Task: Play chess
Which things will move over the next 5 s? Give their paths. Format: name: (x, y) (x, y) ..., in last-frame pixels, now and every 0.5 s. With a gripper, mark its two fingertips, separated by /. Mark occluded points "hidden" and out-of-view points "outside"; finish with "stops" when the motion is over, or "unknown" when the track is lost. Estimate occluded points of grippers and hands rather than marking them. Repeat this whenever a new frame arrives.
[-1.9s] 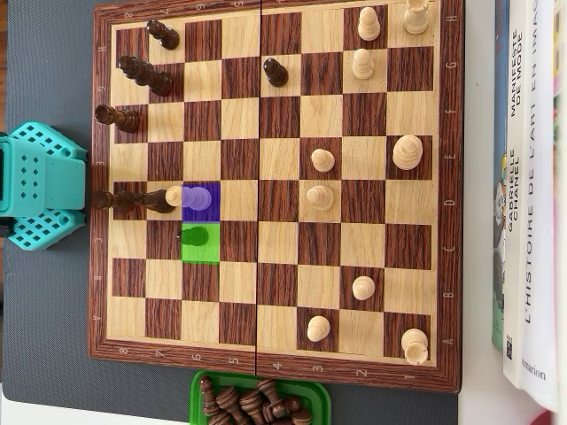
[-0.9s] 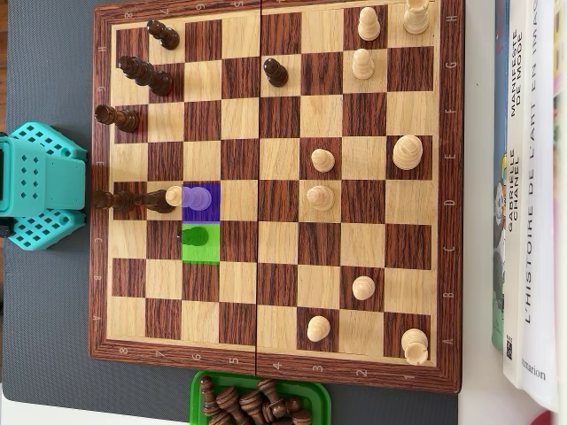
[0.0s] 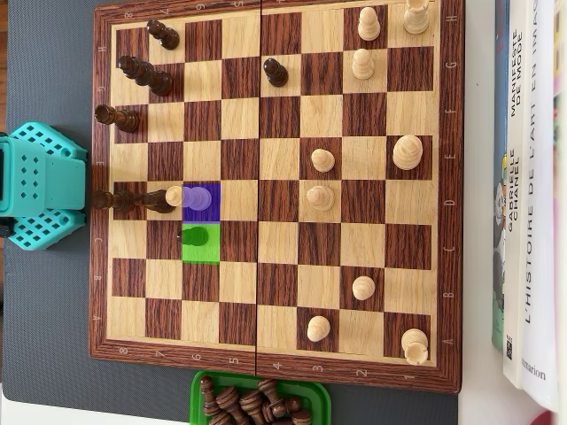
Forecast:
gripper: outside outside outside outside outside outside outside (144, 199)/(140, 229) (120, 216)/(115, 241) (131, 217)/(127, 241) (160, 228)/(157, 251)

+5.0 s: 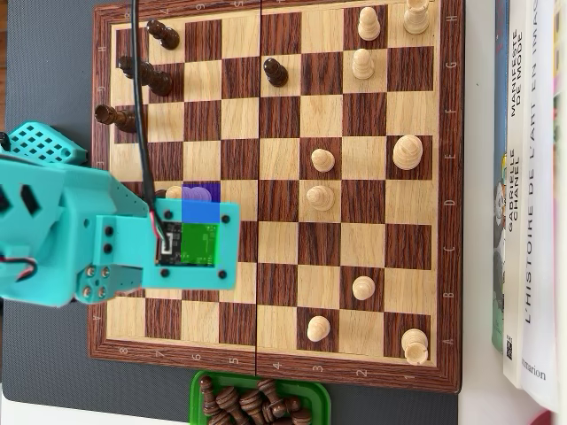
gripper: (160, 228)/(157, 251) (175, 231)/(172, 254) (178, 229)/(175, 252) (187, 226)/(184, 247) (191, 226)/(188, 247) (190, 225)/(188, 245) (190, 225)/(188, 236) (190, 225)/(189, 231) (201, 240)/(201, 246) (191, 292)/(189, 300) (204, 366)/(202, 373)

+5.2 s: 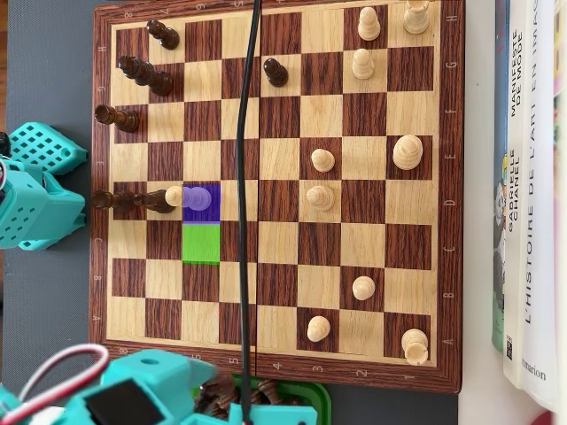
dark brown pawn: (220, 388) (233, 384) hidden hidden (243, 388) stops
gripper: (215, 379)/(214, 385) (228, 397)/(226, 405) (224, 389)/(219, 412) (192, 328)/(187, 356) (181, 232)/(179, 258) (167, 202)/(166, 229) (167, 182)/(167, 208) (162, 177)/(161, 209) (171, 172)/(170, 203) (173, 183)/(171, 212) (184, 183)/(182, 213)

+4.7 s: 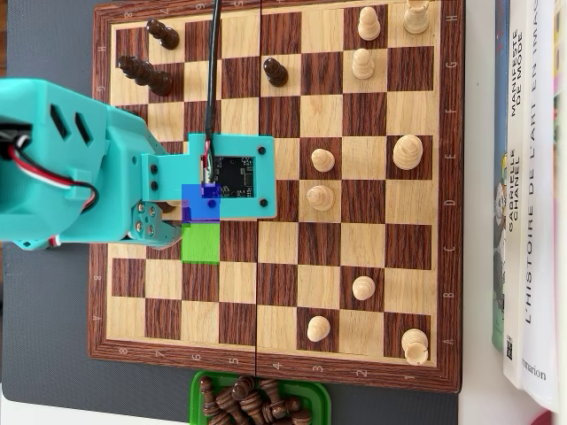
gripper: (183, 183)/(181, 213) (184, 183)/(182, 213) (183, 183)/(181, 213) (182, 183)/(181, 204) (182, 184)/(181, 199) (182, 184)/(181, 195) (177, 191)/(176, 202) (172, 214)/(171, 225) (179, 224)/(177, 235) (188, 226)/(186, 237) (188, 226)/(186, 247)

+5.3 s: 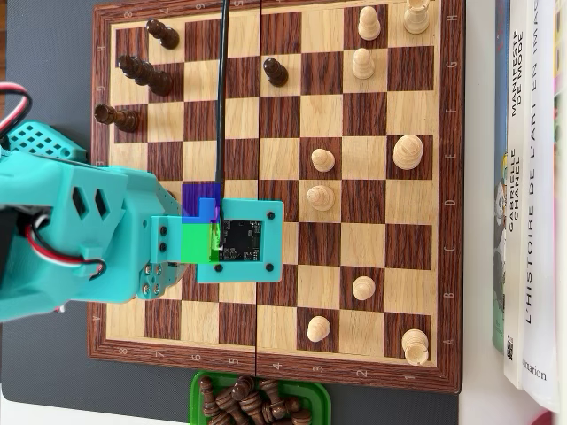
gripper: (188, 226)/(186, 248) (189, 223)/(186, 253) (184, 222)/(181, 255) (156, 209)/(152, 248) (170, 202)/(165, 246) (166, 156)/(163, 214) outside outside outside outside outside

